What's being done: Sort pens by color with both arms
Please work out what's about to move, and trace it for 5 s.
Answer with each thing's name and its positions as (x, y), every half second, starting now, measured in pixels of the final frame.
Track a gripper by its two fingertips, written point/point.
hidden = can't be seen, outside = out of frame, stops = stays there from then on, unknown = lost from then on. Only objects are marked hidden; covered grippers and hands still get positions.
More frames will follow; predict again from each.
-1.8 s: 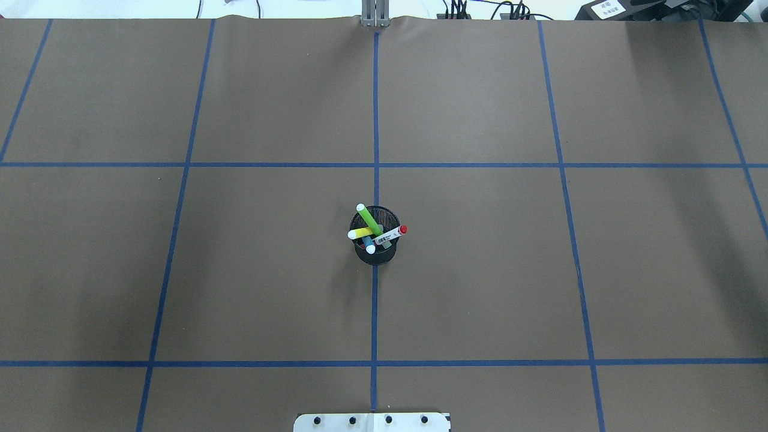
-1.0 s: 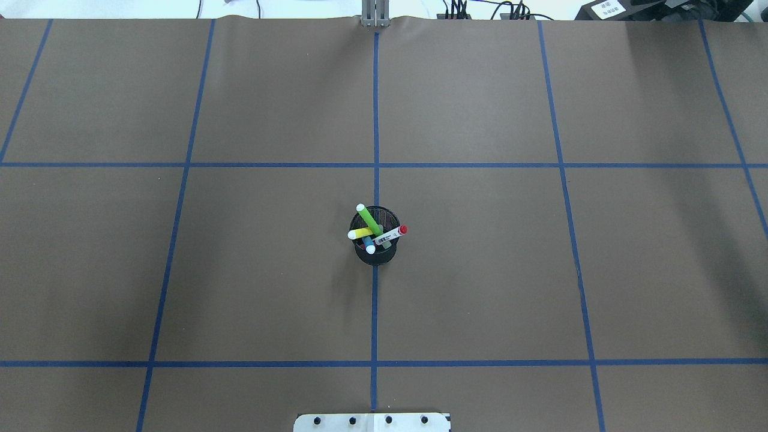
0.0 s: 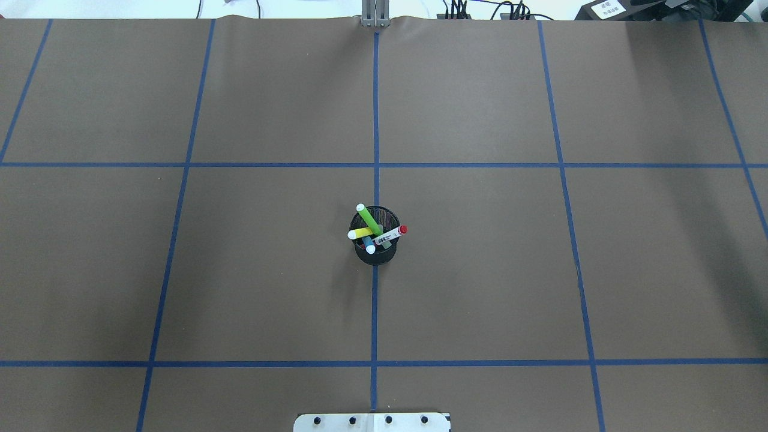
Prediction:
robot's right gripper: outside outside outside outside outside (730, 160)/outside (585, 161)/(631, 159) (443, 189)/(494, 188) (382, 229)/(435, 222) (366, 255)/(412, 244) (351, 256)/(390, 242)

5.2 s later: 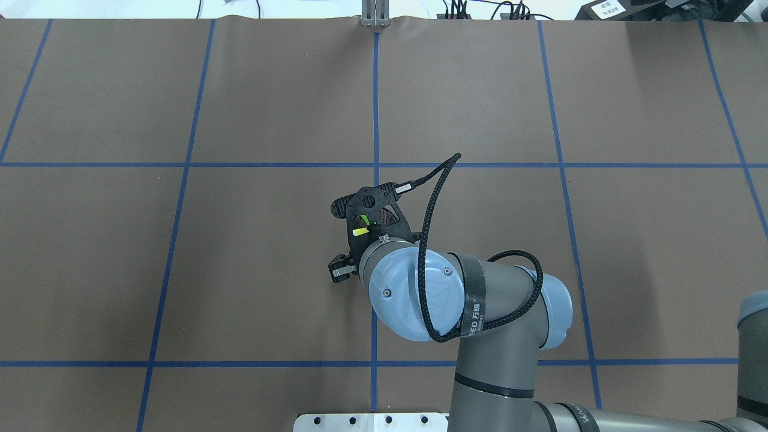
blue pen: hidden hidden hidden hidden hidden hidden hidden (409, 185) (424, 139) hidden hidden
robot's right gripper: (351, 254)/(384, 243) (350, 249)/(375, 241) (354, 246)/(378, 238) (358, 246)/(380, 240) (362, 246)/(380, 241) (364, 239)/(373, 236) (379, 232)/(389, 230) (396, 211)/(407, 208) (424, 139)/(435, 137) (438, 87)/(447, 88) (439, 83)/(447, 84)

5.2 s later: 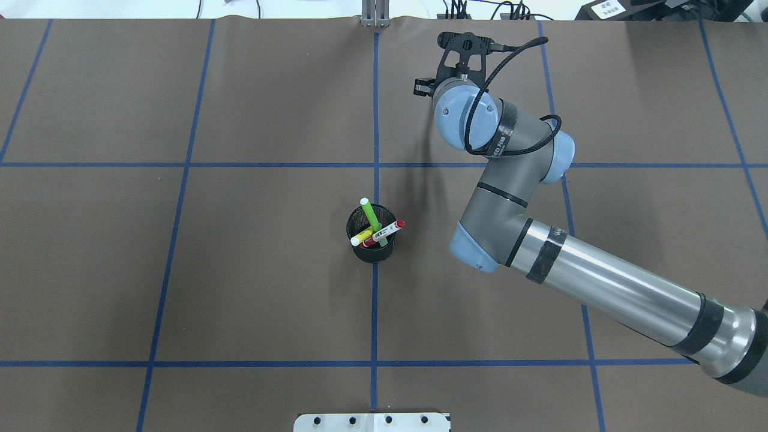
blue pen: hidden (450, 96) (449, 109) (448, 120) (430, 123) (419, 124) (421, 124) hidden hidden hidden hidden
robot's left gripper: outside outside outside outside outside outside (87, 136)/(144, 124) (213, 185)/(271, 172) (283, 214)/(338, 200) (355, 203)/(402, 190) (374, 216)/(413, 205)
robot's right gripper: (443, 84)/(451, 85) (448, 92)/(456, 93) (447, 105)/(455, 106) (447, 113)/(455, 114) (437, 116)/(473, 118) (456, 118)/(501, 119) (527, 111)/(571, 116) (627, 105)/(671, 109) (671, 120)/(710, 125) stops

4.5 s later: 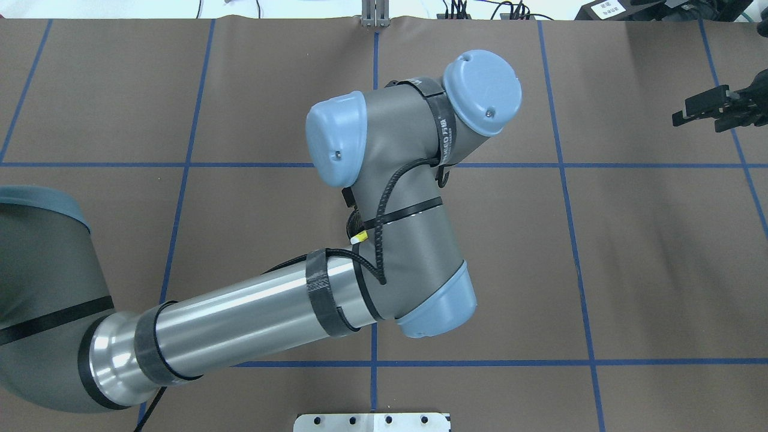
red and white marker: hidden hidden (383, 234) (383, 234) (380, 233) (376, 231) (373, 221) hidden hidden hidden (379, 94)
green pen: hidden hidden (373, 221) (373, 221) hidden hidden hidden hidden hidden (370, 241) (370, 241)
yellow pen: (365, 235) (365, 235) (365, 235) (365, 235) (371, 227) (376, 222) (374, 227) hidden hidden (374, 229) (374, 229)
robot's left gripper: (355, 203)/(402, 190) (373, 216)/(413, 204) (385, 224)/(413, 216) (388, 228)/(408, 222) (390, 228)/(405, 223) (390, 227)/(398, 224) (387, 225)/(396, 223) (376, 180)/(386, 177) (375, 118)/(385, 115) (384, 94)/(392, 92) (378, 94)/(386, 92)
robot's right gripper: (674, 121)/(714, 127) (675, 122)/(714, 128) (675, 124)/(715, 129) (675, 125)/(715, 131) (675, 125)/(715, 130) (675, 123)/(714, 129) (674, 122)/(714, 127) (675, 118)/(715, 124) (675, 113)/(716, 118) (672, 107)/(714, 112) (673, 105)/(714, 109)

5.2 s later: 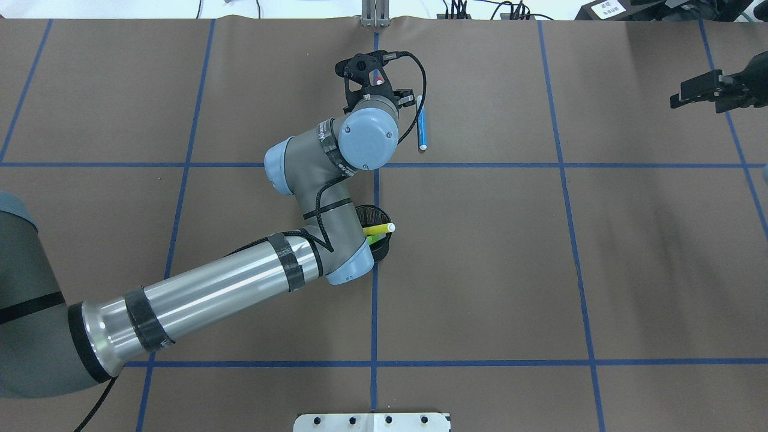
robot's left gripper: (378, 96)/(386, 94) (380, 99)/(389, 97) (373, 99)/(414, 93) (358, 91)/(404, 87) (263, 92)/(309, 94) (142, 93)/(188, 102) (40, 98)/(87, 109) (4, 110)/(50, 116) outside/(47, 114) stops
robot's right gripper: (673, 104)/(715, 108) (673, 103)/(715, 107) (670, 98)/(712, 103) (649, 83)/(691, 89) (557, 85)/(600, 99) (455, 117)/(502, 136) (389, 175)/(441, 190) (343, 198)/(394, 209) (333, 217)/(374, 223) (344, 233)/(377, 235) (346, 242)/(374, 244)

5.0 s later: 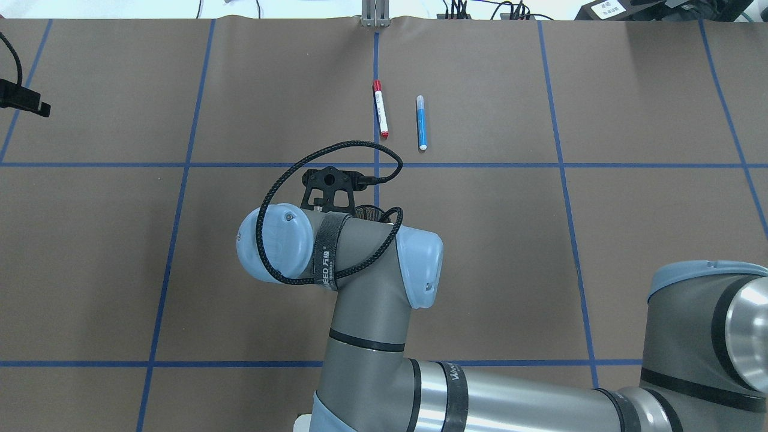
robot's right gripper: (347, 243)/(374, 245) (347, 246)/(371, 247) (349, 244)/(370, 245) (351, 242)/(369, 243) (355, 244)/(364, 244) (362, 238)/(372, 238) (358, 234)/(369, 235) (344, 172)/(355, 172) (332, 111)/(342, 111) (342, 94)/(350, 94) (349, 99)/(358, 99)

